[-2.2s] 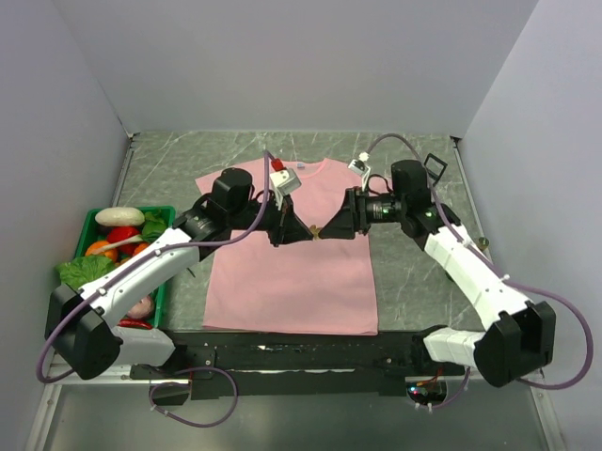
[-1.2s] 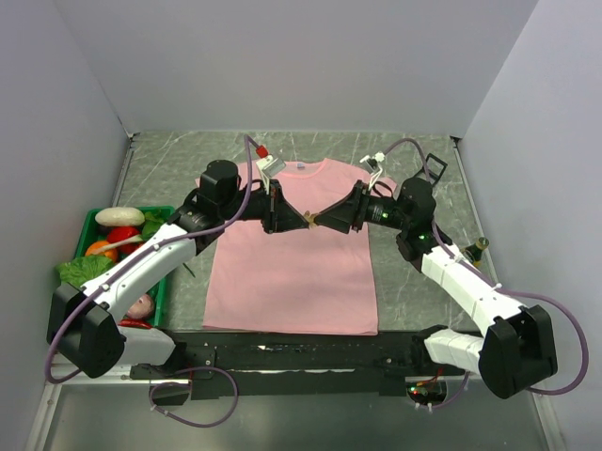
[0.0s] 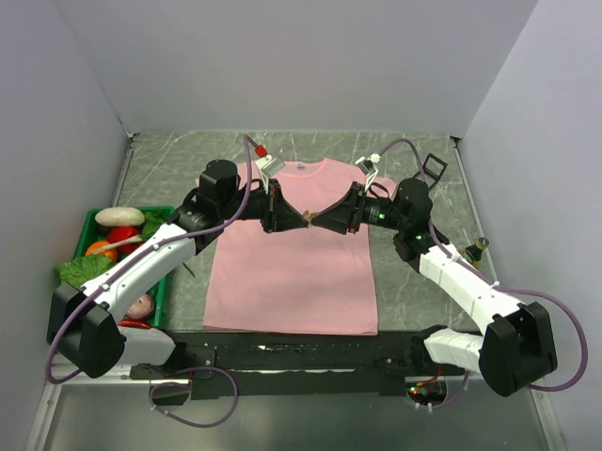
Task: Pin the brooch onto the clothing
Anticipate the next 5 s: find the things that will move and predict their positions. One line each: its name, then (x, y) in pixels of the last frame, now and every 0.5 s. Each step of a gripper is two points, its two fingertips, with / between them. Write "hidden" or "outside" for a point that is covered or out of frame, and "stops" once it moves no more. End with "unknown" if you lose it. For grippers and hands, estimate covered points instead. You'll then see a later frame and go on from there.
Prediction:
gold leaf brooch: (309, 218) (308, 219) (307, 220) (307, 221) (303, 217) (298, 211) (292, 204) (288, 200) (284, 198) stops
robot's left gripper: (307, 222)/(307, 222) (306, 223)/(307, 223) (306, 224)/(306, 225) (305, 226)/(305, 226) (304, 226)/(304, 226) (299, 218)/(299, 219) (290, 209)/(290, 210) (281, 203)/(282, 204) stops
robot's right gripper: (311, 220)/(313, 217) (310, 219)/(311, 218) (309, 220)/(310, 219) (308, 223)/(309, 222) (307, 227)/(309, 223) (316, 222)/(319, 215) (326, 215)/(336, 209) (325, 211)/(340, 210) (318, 204)/(333, 204) (321, 209)/(335, 209) (323, 206)/(336, 207)

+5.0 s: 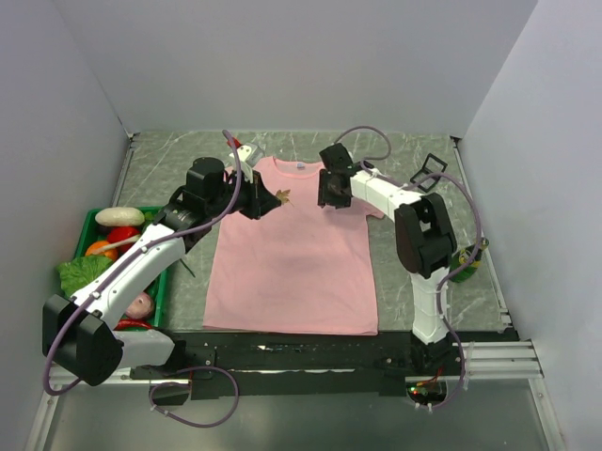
robot's right gripper: (323, 206)/(336, 207) (324, 209)/(336, 210) (327, 209)/(338, 210) (333, 210)/(336, 210) (334, 210)/(334, 210) (331, 209)/(331, 209) (328, 209)/(333, 209) (329, 210)/(334, 210) (332, 211)/(332, 211) (329, 210)/(329, 210) (324, 185)/(340, 186)

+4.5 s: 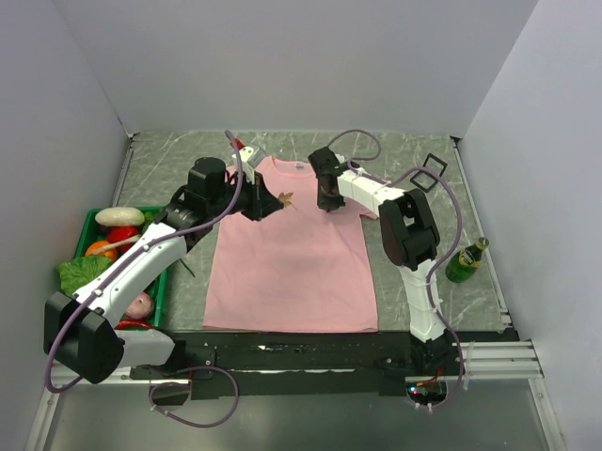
gold leaf brooch: (286, 199) (294, 199) (302, 199) (308, 201) (310, 204) (311, 207) stops
robot's left gripper: (281, 204)/(282, 204) (281, 199)/(281, 200) (299, 206)/(299, 206) (307, 209)/(308, 209) (309, 211)/(309, 211) stops
robot's right gripper: (328, 209)/(328, 209) (326, 184)/(341, 185) (351, 208)/(365, 211) (350, 206)/(364, 210) (348, 206)/(362, 209) (345, 211)/(355, 213) (331, 211)/(339, 212) (326, 212)/(333, 213) (330, 215)/(331, 215) stops

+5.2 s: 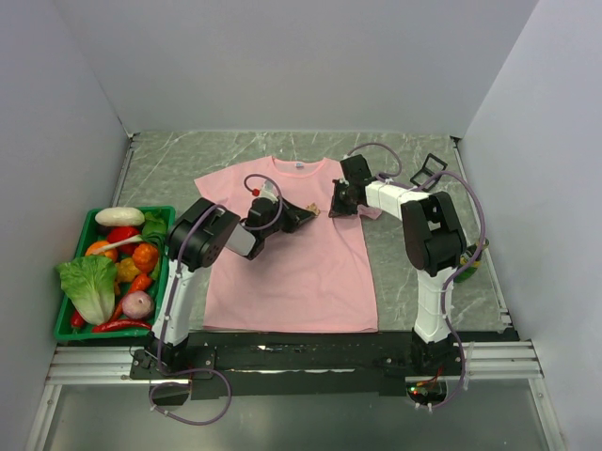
robot's right gripper: (330, 215)/(330, 215) (330, 215)/(330, 215) (330, 215)/(330, 215) (331, 215)/(331, 215) (332, 201)/(338, 202) (342, 207)/(348, 208) (342, 215)/(348, 216) stops

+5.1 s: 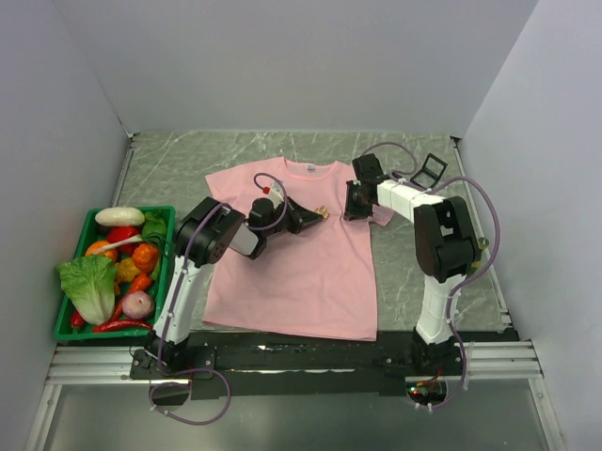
robot's right gripper: (345, 217)/(349, 218) (341, 218)/(345, 218) (337, 215)/(341, 216) (338, 217)/(339, 217) (335, 216)/(335, 216) (331, 217)/(331, 217) (331, 212)/(340, 213) (337, 211)/(345, 213) (340, 214)/(346, 215) (340, 216)/(340, 216) (339, 215)/(339, 215)

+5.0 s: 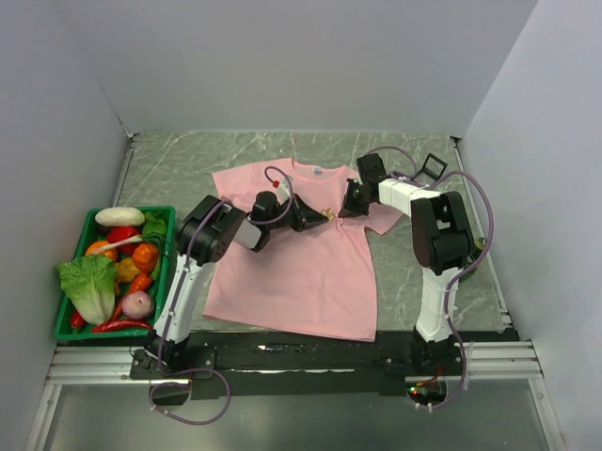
gold leaf brooch: (327, 214) (329, 214) (331, 213) (332, 213) (335, 214) (339, 216) (339, 218) (332, 220) (325, 221) (322, 217) (319, 215)
robot's left gripper: (327, 219)/(327, 219) (328, 219)/(329, 218) (329, 220)/(329, 220) (330, 220)/(331, 219) (332, 219)/(333, 218) (337, 222)/(337, 222) (347, 232)/(347, 232) (336, 233)/(337, 233) (322, 231)/(323, 231) (316, 229)/(316, 229) (314, 224)/(315, 224)
robot's right gripper: (339, 215)/(339, 215) (340, 215)/(340, 215) (341, 215)/(341, 215) (342, 215)/(342, 215) (343, 215)/(343, 215) (345, 214)/(345, 214) (345, 213)/(345, 213) (342, 214)/(342, 214) (338, 209)/(342, 210) (337, 199)/(351, 203) (342, 201)/(356, 204)

